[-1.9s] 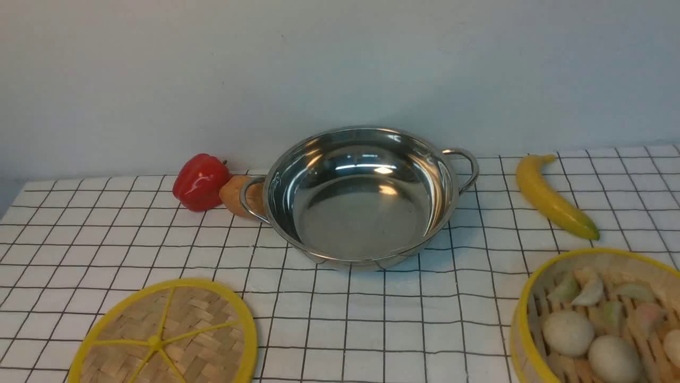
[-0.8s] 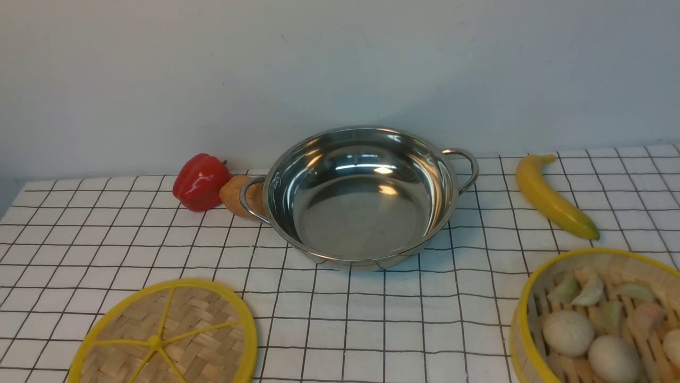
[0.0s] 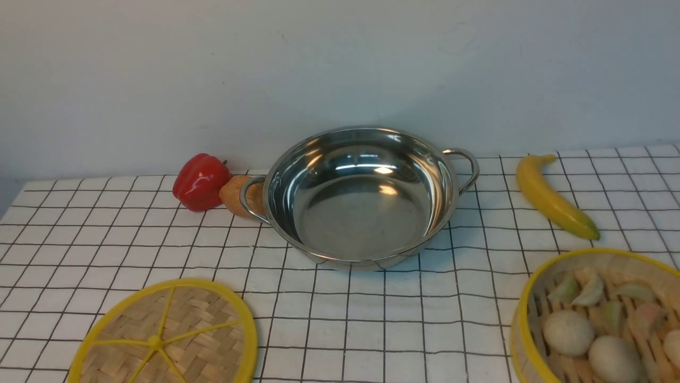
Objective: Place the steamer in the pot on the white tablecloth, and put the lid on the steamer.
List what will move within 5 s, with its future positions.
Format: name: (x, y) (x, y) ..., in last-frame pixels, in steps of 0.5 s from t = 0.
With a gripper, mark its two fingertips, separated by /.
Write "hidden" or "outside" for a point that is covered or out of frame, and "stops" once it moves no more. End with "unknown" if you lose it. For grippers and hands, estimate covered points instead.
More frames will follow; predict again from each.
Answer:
bamboo steamer with food: (616, 338) (616, 338) (616, 338) (616, 338) (616, 338) (616, 338) (616, 338) (616, 338) (616, 337) (617, 333) (618, 313)
robot's right gripper: outside outside outside outside (664, 327)/outside (580, 308)/(601, 299) (524, 312)/(548, 308) (508, 325)/(542, 322) (505, 346)/(538, 343) (519, 349)/(527, 348) (527, 319)/(533, 318)

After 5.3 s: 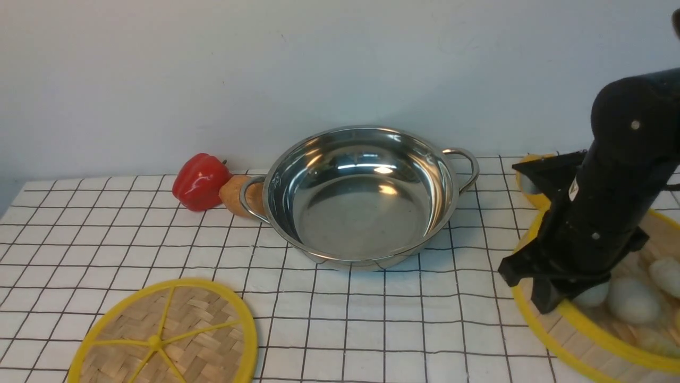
bamboo steamer with food: (618, 296) (616, 277) (561, 180) (471, 158) (414, 160) (394, 158) (378, 160) (367, 167) (365, 178) (365, 190) (358, 198)
robot's right gripper: (544, 304)/(551, 302) (550, 286)/(557, 284) (504, 187)/(510, 184) (410, 200)/(414, 195) (386, 213)/(389, 208) (383, 217)/(385, 211) (365, 209)/(367, 203) (360, 223)/(361, 216) (369, 241)/(369, 235) (371, 242)/(371, 232) (376, 242)/(377, 219)

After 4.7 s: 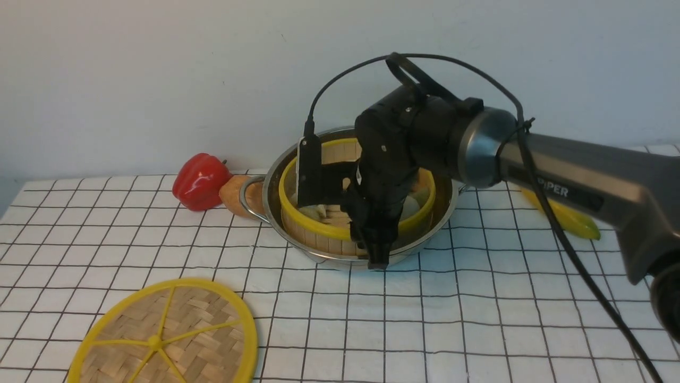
robot's right gripper: (365, 244)/(365, 225) (373, 240)/(374, 215) (371, 246)/(374, 210) (367, 237)/(373, 200) (346, 104)/(355, 89) outside (490, 33)/(491, 33) outside outside outside outside

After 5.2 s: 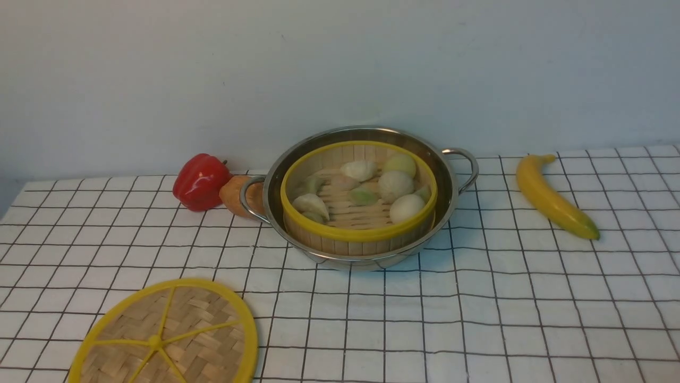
yellow-rimmed woven lid: (161, 351) (161, 351) (161, 351) (161, 351) (161, 351) (162, 351) (159, 282) (229, 185) (314, 134) (340, 155) (351, 160)
robot's left gripper: outside outside/(18, 343) (13, 338)/(36, 331) (97, 347)/(122, 350) (132, 339)/(157, 343) (148, 337)/(168, 341) (148, 308)/(157, 310) (190, 150)/(193, 161) (307, 118)/(310, 128) (323, 139)/(326, 147) (343, 142)/(346, 150)

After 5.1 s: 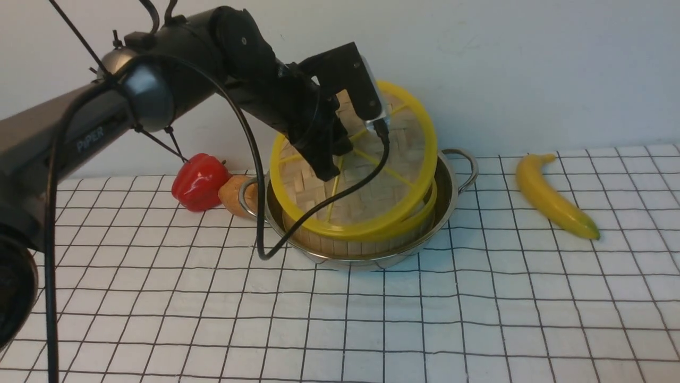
yellow-rimmed woven lid: (354, 159) (356, 171) (366, 158) (376, 144) (382, 138) (369, 164) (360, 182) stops
robot's left gripper: (344, 141)/(347, 149) (350, 146)/(353, 154) (355, 146)/(358, 155) (365, 129)/(367, 136) (375, 98)/(378, 105) (362, 148)/(364, 155) (358, 151)/(361, 157) (357, 153)/(360, 160) (348, 148)/(360, 172) (306, 30)/(343, 58) (303, 16)/(323, 28)

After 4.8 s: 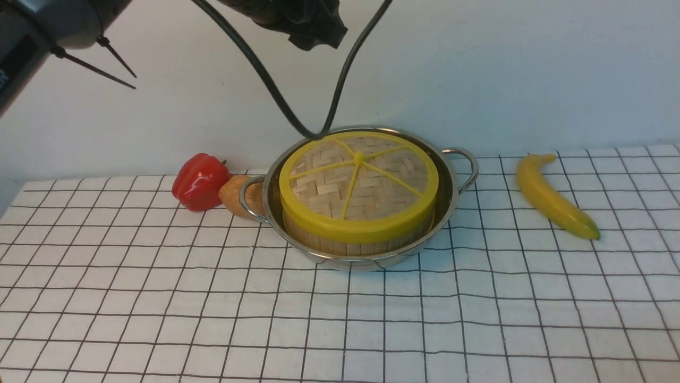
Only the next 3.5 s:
robot's left gripper: (309, 13)/(337, 32) (177, 34)/(194, 42) (9, 297)/(34, 301) outside outside stops

